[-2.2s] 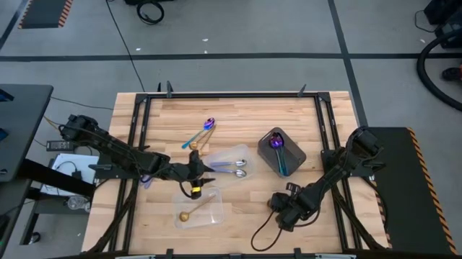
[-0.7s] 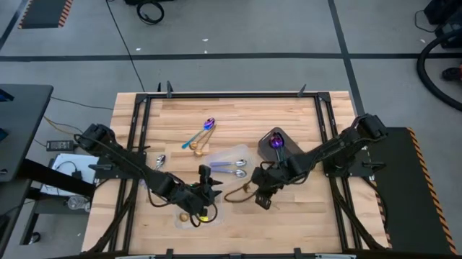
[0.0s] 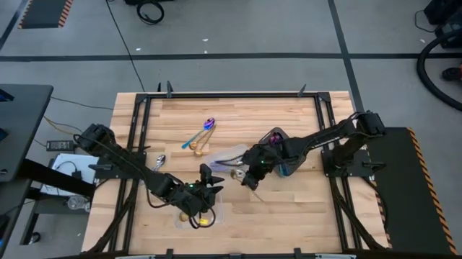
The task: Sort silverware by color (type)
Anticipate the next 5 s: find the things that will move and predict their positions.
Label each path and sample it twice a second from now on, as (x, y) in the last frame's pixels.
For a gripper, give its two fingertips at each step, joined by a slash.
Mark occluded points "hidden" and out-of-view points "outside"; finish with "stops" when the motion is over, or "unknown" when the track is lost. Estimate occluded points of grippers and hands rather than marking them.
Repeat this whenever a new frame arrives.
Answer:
gold spoon: (247, 187) (245, 190) (251, 195) (253, 197) (250, 198) (245, 195) (237, 198) (220, 201) (203, 203) (197, 205) (198, 206)
robot's left gripper: (224, 179)/(223, 187) (227, 177)/(225, 184) (235, 180)/(232, 187) (238, 184)/(234, 191) (236, 190)/(234, 194) (234, 193)/(233, 194) (227, 201)/(226, 202) (206, 206)/(206, 207) (188, 215)/(188, 216) stops
robot's right gripper: (242, 185)/(242, 185) (239, 187)/(239, 186) (249, 195)/(249, 195) (248, 197)/(248, 197) (245, 198)/(245, 197) (242, 195)/(242, 193) (244, 191)/(243, 186) (246, 189)/(246, 183) (246, 180)/(246, 173) stops

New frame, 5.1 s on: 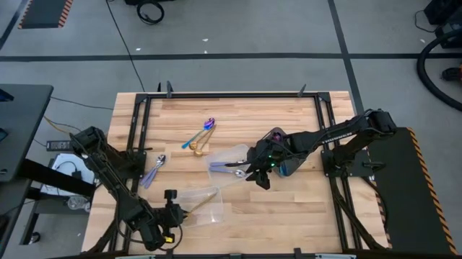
robot's left gripper: (187, 213)/(187, 217) (183, 202)/(183, 208) (170, 178)/(173, 182) (163, 171)/(166, 175) (157, 170)/(160, 174) (159, 169)/(162, 171) (156, 169)/(159, 172) (160, 171)/(164, 175) (152, 168)/(156, 172) (149, 168)/(157, 174) (169, 174)/(173, 177)
robot's right gripper: (246, 181)/(246, 174) (246, 179)/(246, 172) (243, 182)/(244, 174) (241, 197)/(240, 188) (239, 200)/(238, 191) (238, 201)/(237, 192) (238, 201)/(237, 192) (239, 204)/(238, 195) (239, 206)/(238, 197) (241, 209)/(239, 200) (250, 218)/(247, 209)

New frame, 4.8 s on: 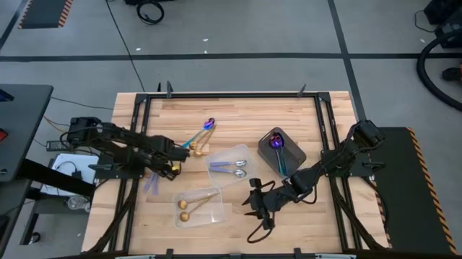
silver spoon with lavender handle: (154, 176) (164, 178) (168, 179) (168, 179) (168, 178) (169, 176) (170, 173) (172, 172) (175, 170) (181, 165) (181, 163)
silver spoon with lavender handle: (157, 177) (168, 179) (173, 180) (173, 180) (173, 180) (175, 178) (177, 176) (178, 175) (179, 174) stops
robot's left gripper: (155, 172)/(162, 176) (169, 174)/(172, 176) (162, 179)/(167, 183) (165, 181)/(168, 185) (167, 176)/(168, 178) (169, 176)/(169, 176) (169, 170)/(173, 174) (172, 169)/(175, 173) (175, 168)/(176, 169) (182, 163)/(182, 163) (189, 158)/(191, 161)
robot's right gripper: (245, 215)/(243, 206) (254, 224)/(250, 215) (256, 226)/(252, 217) stops

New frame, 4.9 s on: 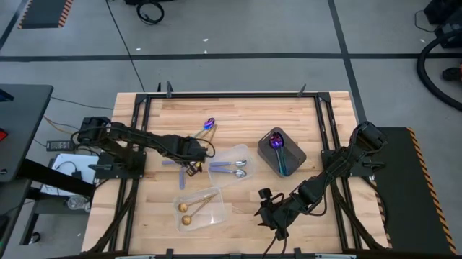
silver spoon with lavender handle: (180, 163) (181, 163) (181, 163) (181, 164) (186, 160) (196, 154) (218, 156) (227, 167) (229, 169) stops
robot's left gripper: (186, 158)/(187, 159) (188, 158)/(190, 164) (186, 161)/(187, 165) (186, 164)/(186, 165) (191, 159)/(191, 160) (201, 149)/(201, 149) (230, 148)/(230, 148) (237, 164)/(237, 164) (234, 167)/(234, 169) (233, 161)/(233, 166) (230, 147)/(231, 151)
robot's right gripper: (259, 225)/(255, 216) (259, 225)/(255, 216) (259, 226)/(256, 218) (259, 226)/(256, 218) (259, 226)/(256, 217) (260, 226)/(256, 217) (267, 216)/(265, 207) stops

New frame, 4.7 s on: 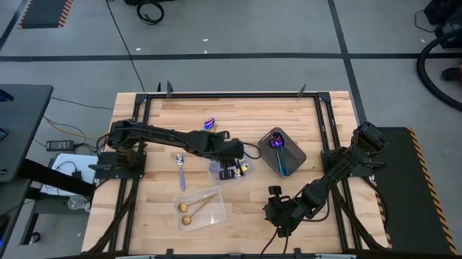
robot's left gripper: (233, 155)/(234, 160) (228, 140)/(230, 145) (218, 134)/(220, 138) (208, 136)/(211, 139) (205, 141)/(211, 145) (206, 144)/(211, 148) (208, 141)/(213, 146) (201, 136)/(205, 140) (198, 131)/(203, 135) stops

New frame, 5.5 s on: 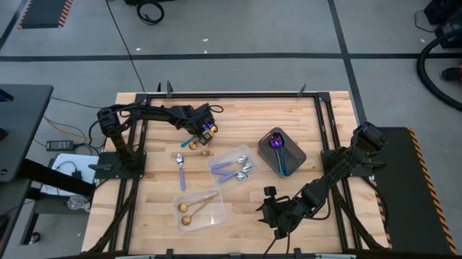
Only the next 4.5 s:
iridescent purple-blue spoon: (199, 133) (205, 131) (229, 126) (248, 130) (260, 134) (263, 137) (265, 140) (267, 141) (276, 142) (278, 140)
robot's left gripper: (200, 132)/(200, 132) (208, 129)/(208, 130) (229, 126)/(230, 127) (251, 130)/(251, 130) (265, 134)/(266, 134) (273, 137)/(273, 138) (273, 136)/(273, 137) (266, 136)/(269, 143) (251, 141)/(253, 148) (238, 154)/(240, 161)
robot's right gripper: (259, 220)/(257, 211) (259, 220)/(257, 211) (270, 206)/(269, 197) (276, 177)/(278, 169) (271, 151)/(276, 142) (264, 144)/(270, 134) (266, 138)/(268, 134) (266, 140)/(266, 140) (269, 144)/(269, 144) (280, 148)/(280, 148)

